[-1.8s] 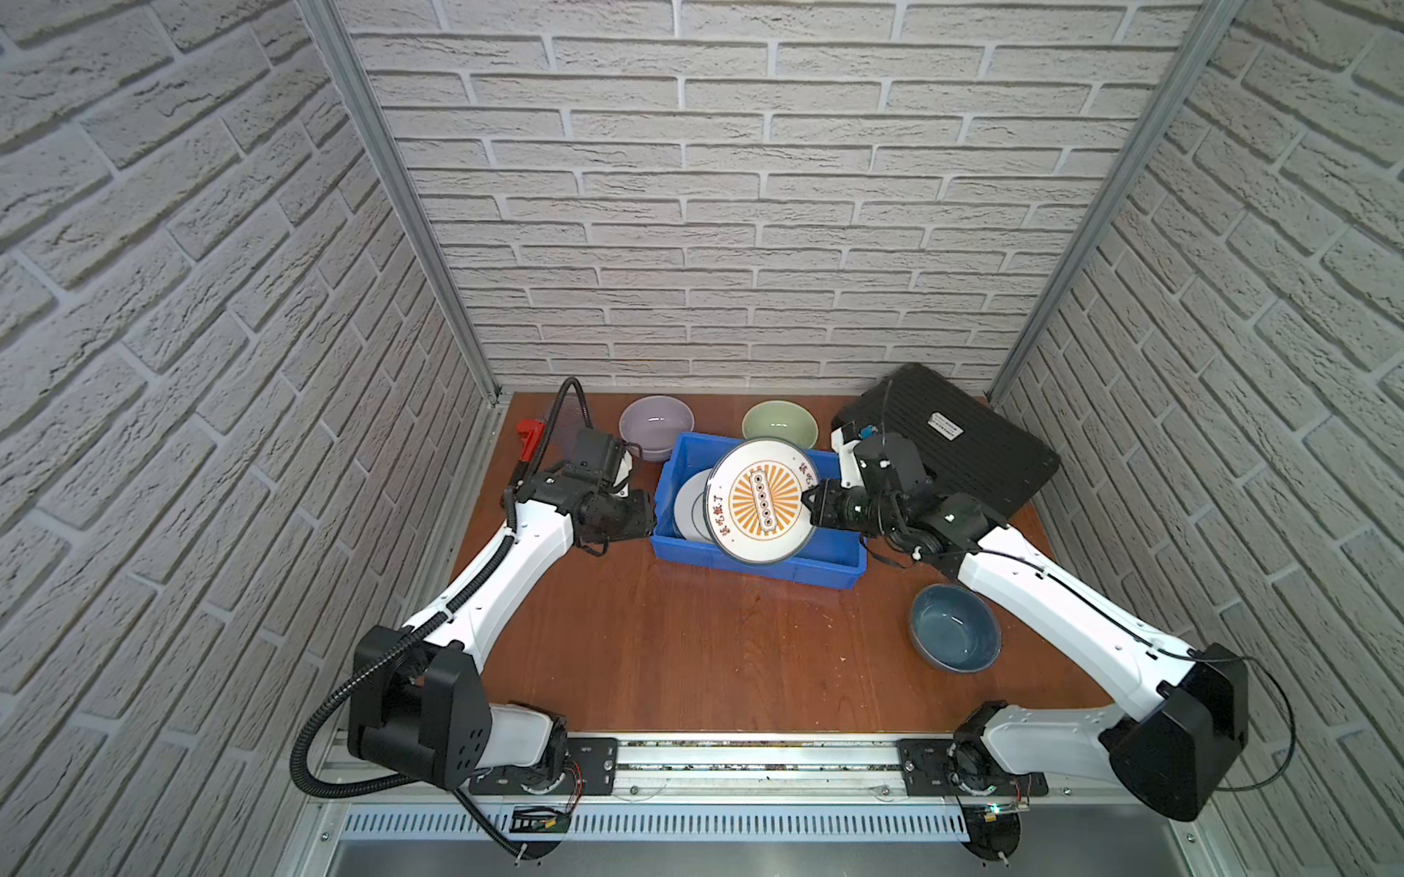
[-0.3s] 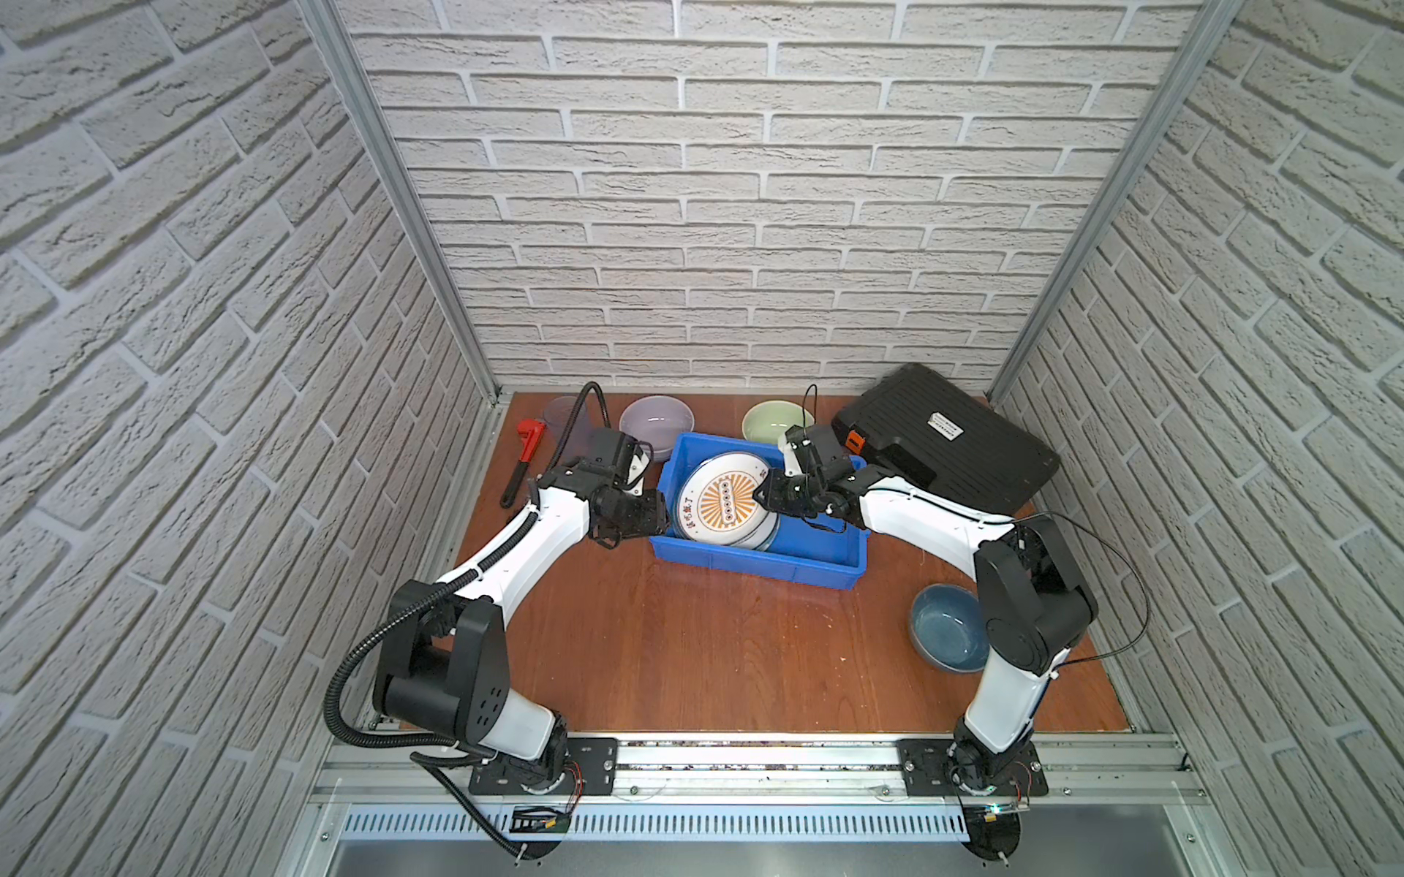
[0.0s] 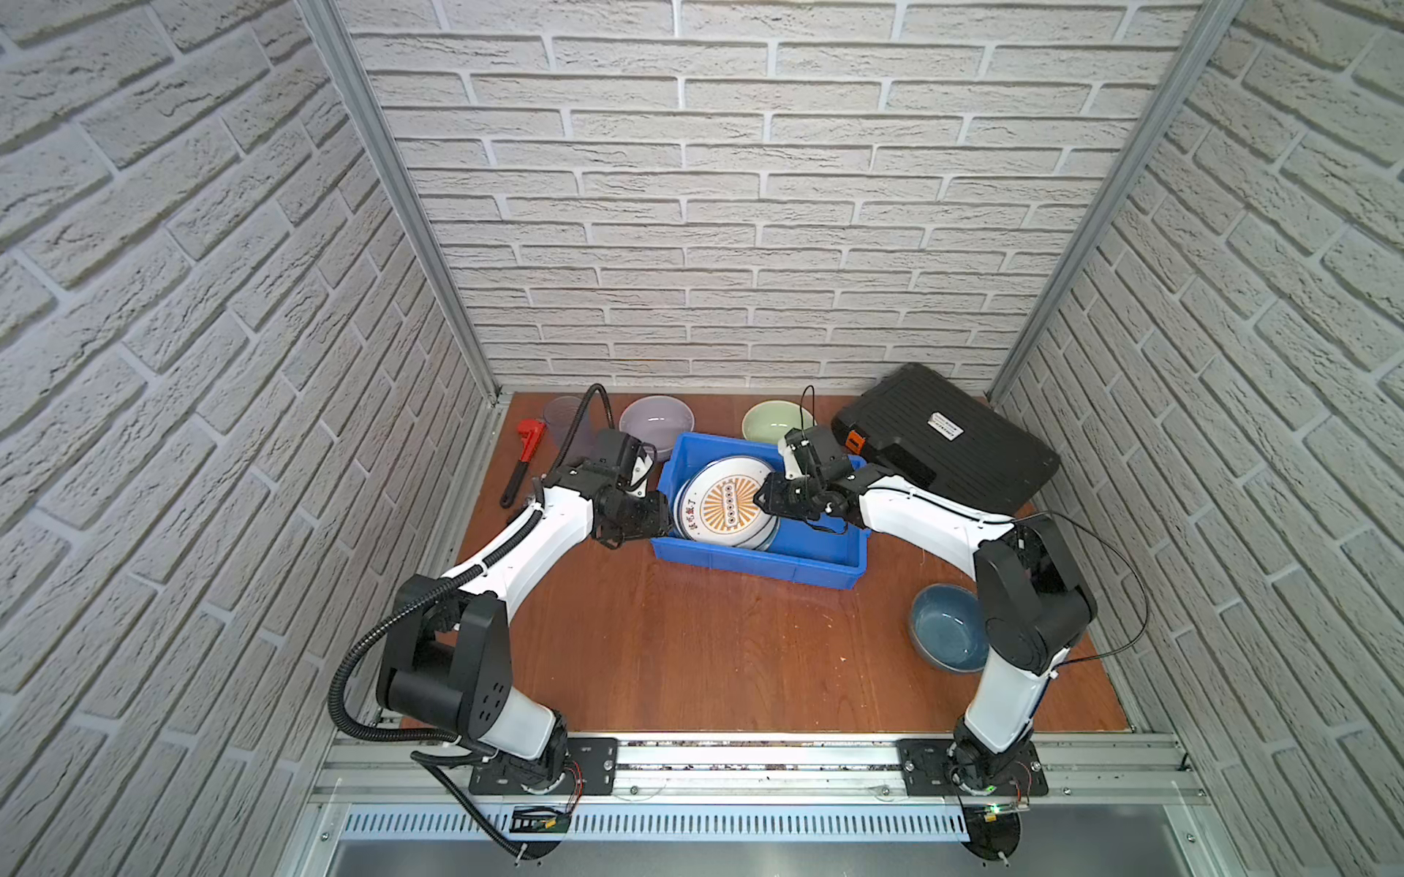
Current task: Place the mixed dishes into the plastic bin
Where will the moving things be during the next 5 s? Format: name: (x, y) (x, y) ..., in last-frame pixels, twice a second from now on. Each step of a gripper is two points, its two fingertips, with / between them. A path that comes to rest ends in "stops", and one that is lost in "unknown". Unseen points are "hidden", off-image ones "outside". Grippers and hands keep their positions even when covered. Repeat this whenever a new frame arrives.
white plate with orange sunburst pattern: (726, 500) (728, 504) (725, 506) (724, 506) (724, 506) (725, 507) (727, 510) (727, 520) (717, 544) (710, 560) (709, 561)
blue plastic bin: (761, 511) (761, 511) (761, 511) (761, 511) (761, 511) (762, 511) (764, 511) (766, 520) (758, 542) (752, 556) (752, 557)
robot's left gripper: (648, 530)/(672, 524) (650, 531)/(674, 526) (650, 531)/(673, 526) (651, 531)/(671, 526) (651, 530)/(666, 527) (651, 530)/(663, 528) (654, 535)/(661, 534) (657, 548)/(661, 547) (648, 595)/(653, 594) (636, 614)/(654, 610) (607, 581)/(646, 571)
robot's right gripper: (753, 496)/(767, 499) (755, 502)/(775, 504) (756, 510)/(779, 513) (766, 508)/(790, 508) (810, 493)/(837, 491) (856, 522)/(884, 522) (849, 548)/(868, 550) (860, 555)/(866, 556) (859, 578)/(865, 578) (847, 568)/(864, 567) (840, 497)/(867, 494)

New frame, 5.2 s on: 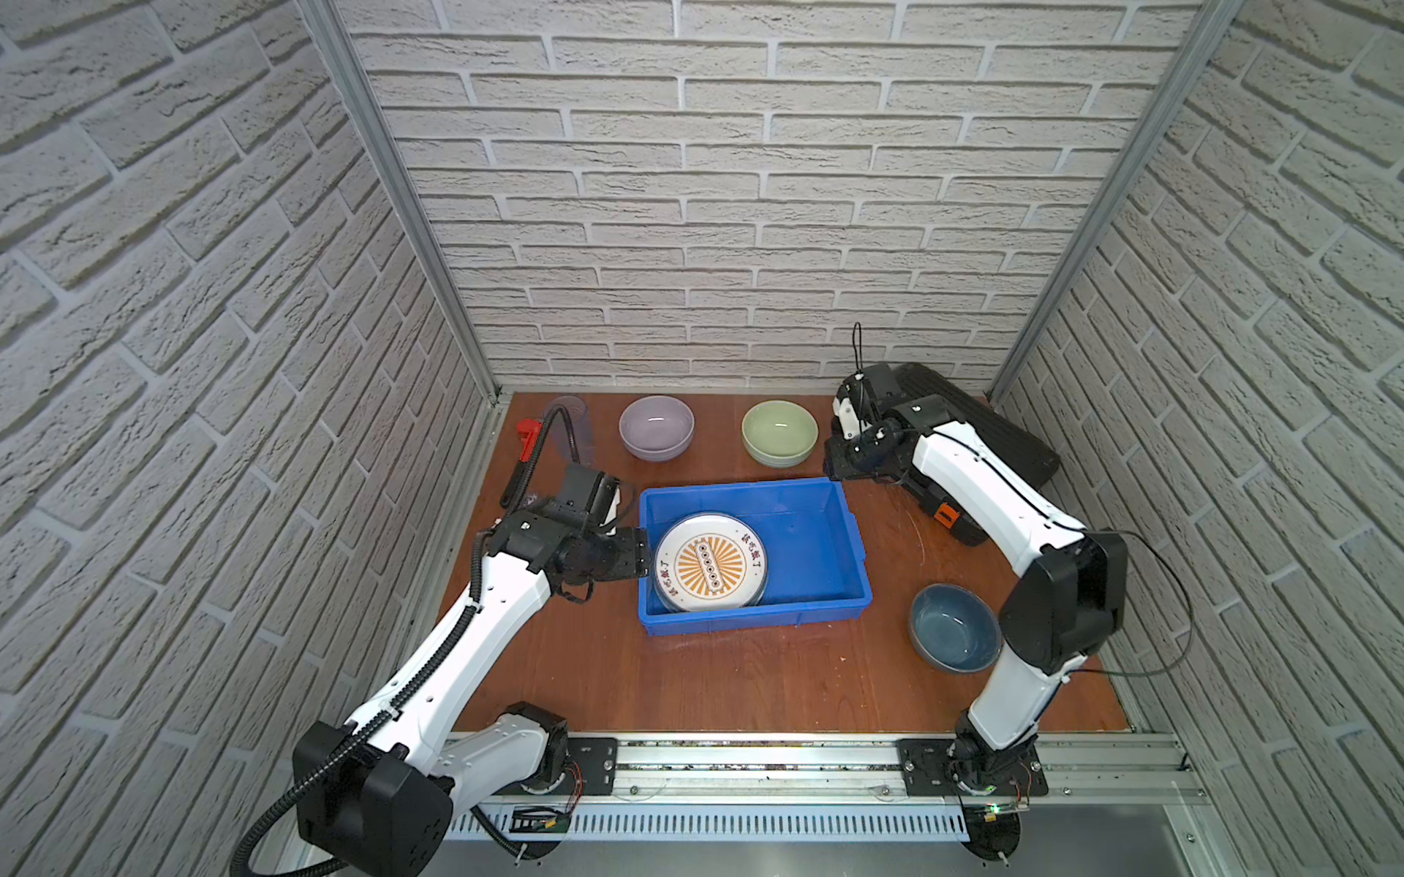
light green bowl: (779, 432) (779, 432) (779, 432) (778, 434) (778, 437) (781, 425) (772, 419) (749, 454) (731, 524) (709, 542) (706, 539)
robot's left gripper: (605, 567)/(648, 556) (601, 557)/(648, 548) (596, 558)/(644, 549) (595, 558)/(642, 548) (594, 557)/(642, 548) (595, 558)/(643, 548) (592, 553)/(639, 541) (584, 544)/(631, 532) stops
robot's right gripper: (827, 465)/(853, 464) (807, 436)/(831, 438) (803, 436)/(824, 439) (805, 433)/(815, 435) (810, 434)/(815, 435) (811, 430)/(815, 431) (813, 403)/(817, 404) (786, 437)/(791, 436) (763, 501)/(767, 499) (743, 520)/(747, 519) (742, 520)/(746, 518)

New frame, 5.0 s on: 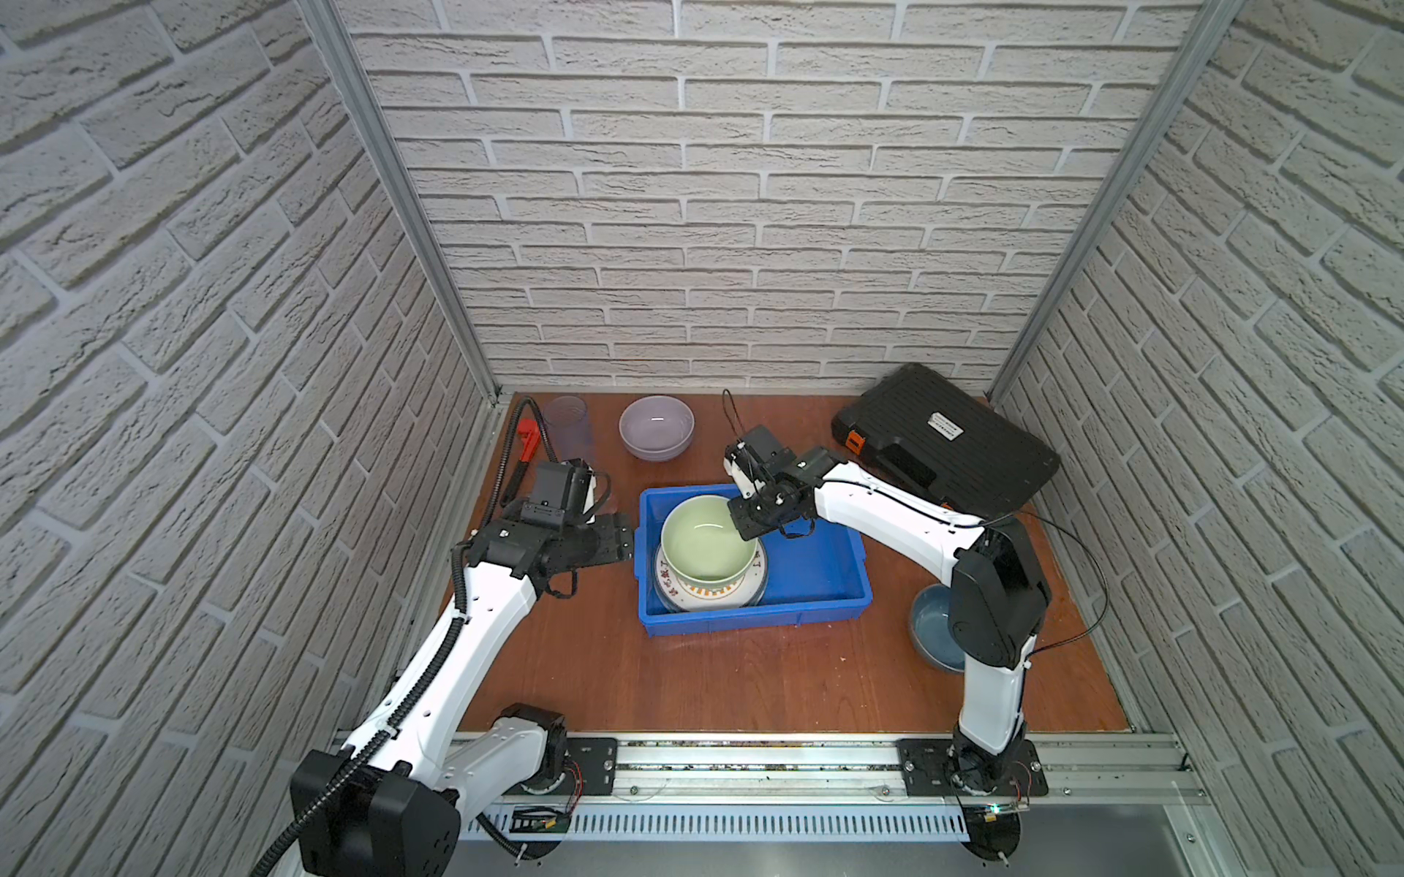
robot's left gripper: (581, 546)/(627, 534) (580, 546)/(627, 533) (581, 546)/(627, 533) (581, 546)/(627, 533) (584, 542)/(629, 530) (598, 489)/(638, 480) (612, 463)/(639, 458) (627, 452)/(654, 446) (624, 419)/(653, 414) (606, 420)/(634, 417) (608, 429)/(632, 427)
robot's right gripper: (742, 520)/(746, 518) (741, 522)/(746, 521) (741, 530)/(745, 528) (732, 527)/(741, 525) (731, 513)/(756, 506) (747, 509)/(774, 501) (757, 511)/(784, 503) (763, 491)/(788, 486) (729, 467)/(752, 464) (763, 489)/(787, 484) (786, 507)/(810, 504)

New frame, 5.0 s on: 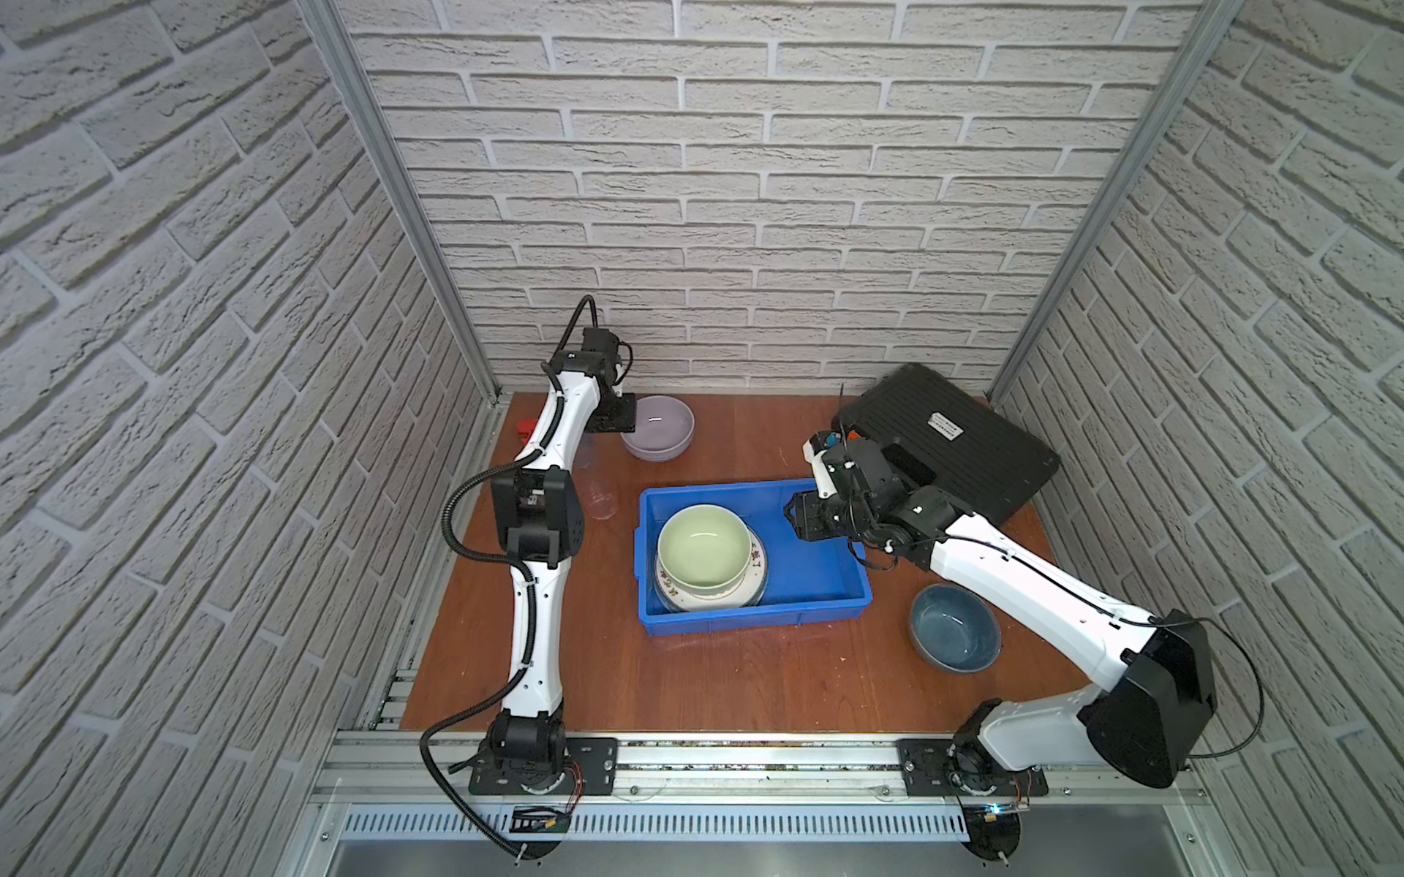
lavender bowl: (656, 428) (656, 428) (656, 428) (660, 432) (669, 436) (687, 445) (702, 452) stops
robot's left gripper: (608, 429)/(632, 427) (613, 440)/(633, 438) (619, 441)/(633, 440) (625, 440)/(634, 440) (633, 442)/(640, 441) (652, 446)/(659, 447) (666, 456)/(674, 457) (668, 460)/(685, 460) stops

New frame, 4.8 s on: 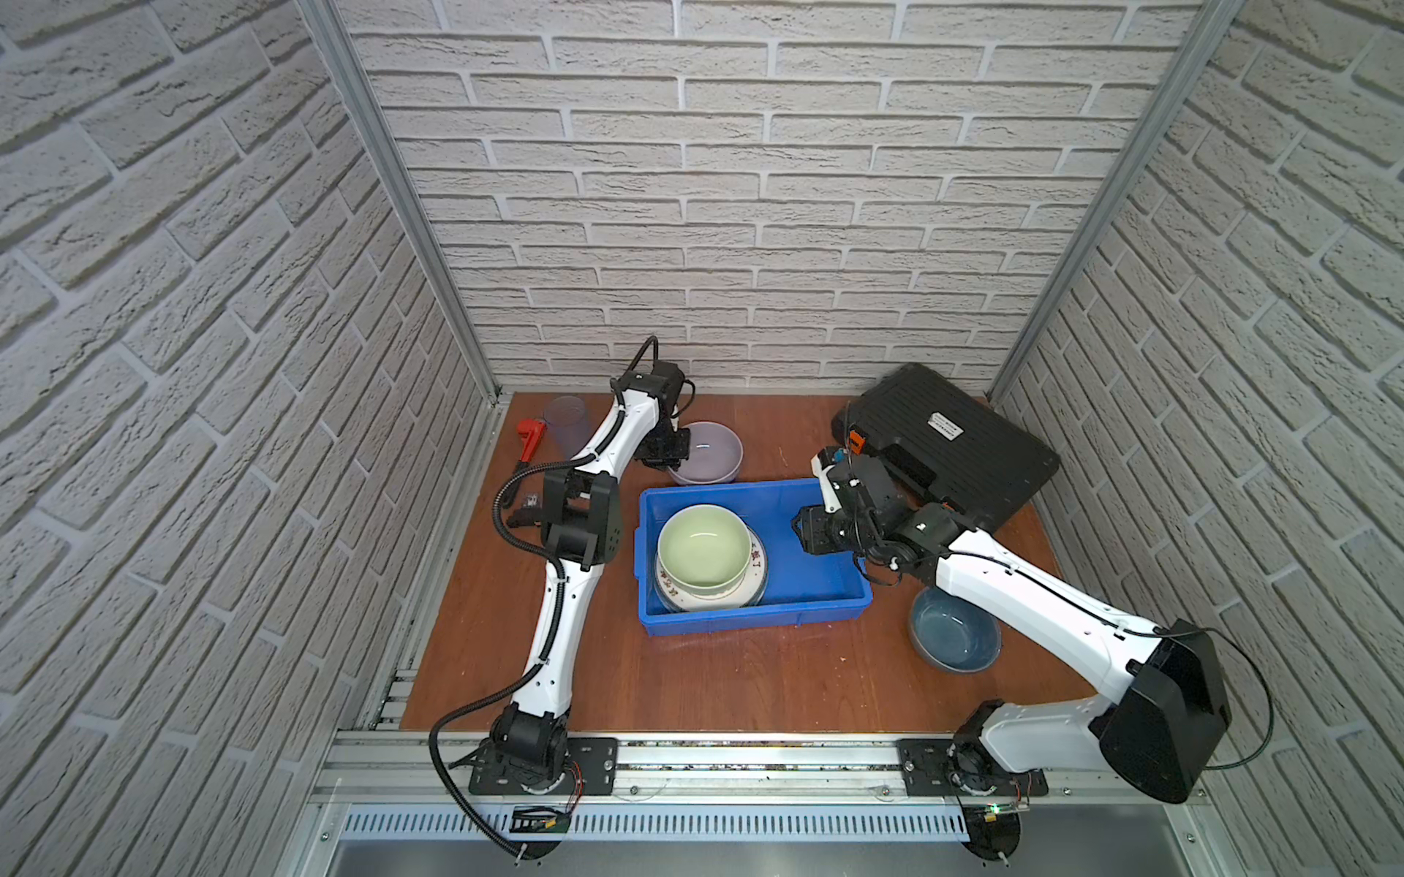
lavender bowl: (704, 454) (706, 458) (695, 443) (691, 425) (706, 458) (705, 497) (704, 533) stops
robot's left gripper: (669, 468)/(678, 467) (671, 465)/(674, 465) (660, 445)/(663, 445) (654, 429)/(658, 429) (664, 457)/(668, 457) (659, 519)/(663, 519) (662, 529)/(666, 529) stops

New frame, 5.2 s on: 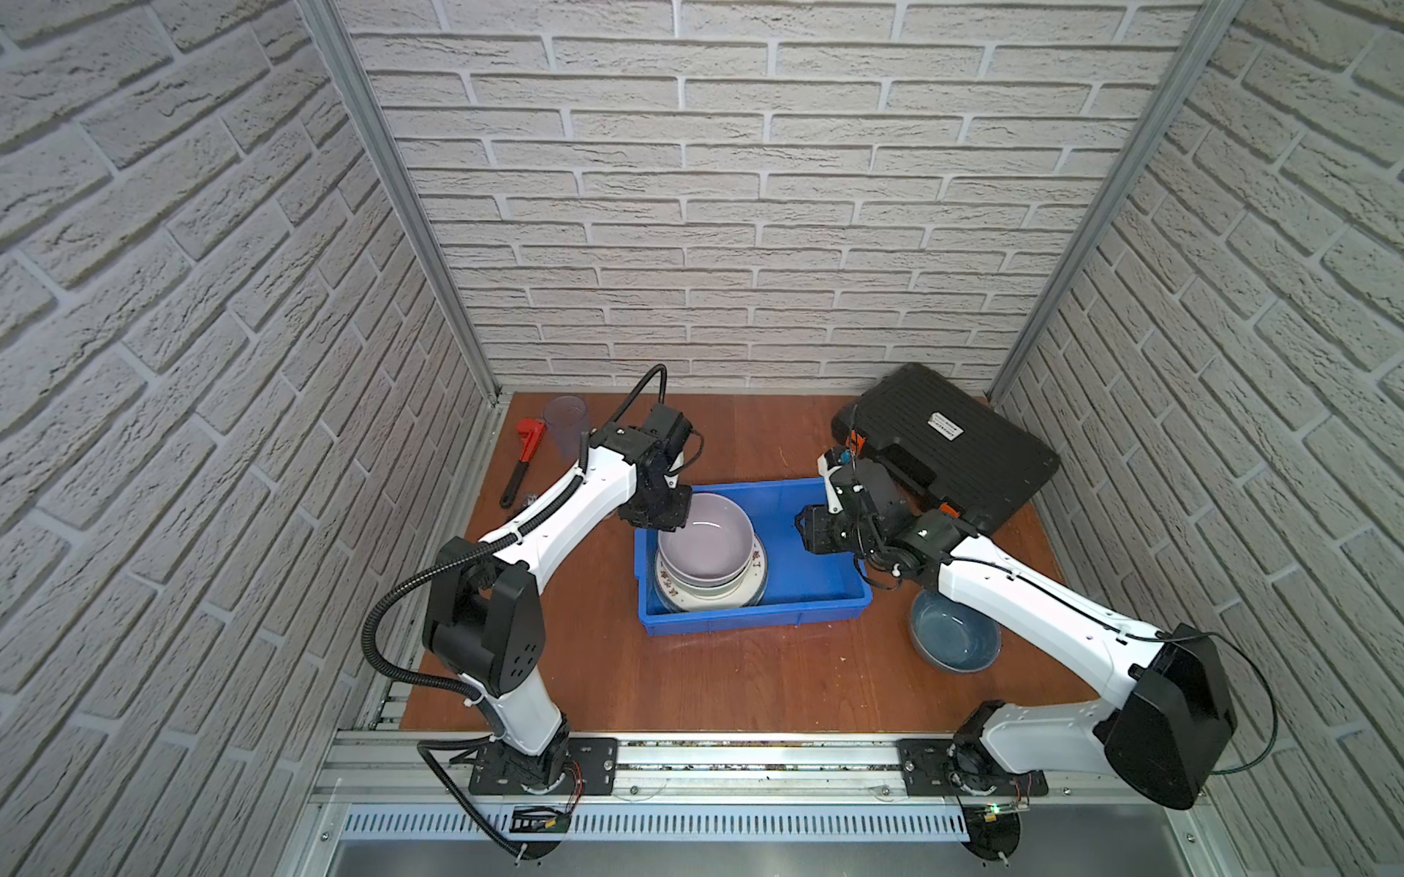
dark blue bowl: (954, 627) (954, 627) (954, 627) (954, 627) (954, 627) (954, 627) (953, 626) (949, 624) (945, 621) (935, 616) (928, 612)
robot's left gripper: (662, 525)/(674, 525) (659, 524)/(666, 524) (661, 526)/(665, 526) (659, 528)/(665, 528) (643, 516)/(672, 515) (607, 505)/(654, 501) (599, 502)/(644, 498) stops
robot's right gripper: (796, 517)/(822, 516) (795, 518)/(821, 517) (795, 518)/(821, 517) (796, 520)/(822, 518) (857, 524)/(893, 523) (950, 564)/(992, 578) (982, 587)/(1019, 606) (976, 602)/(1009, 621) (979, 627)/(998, 640) (966, 625)/(976, 633) (956, 622)/(962, 626)

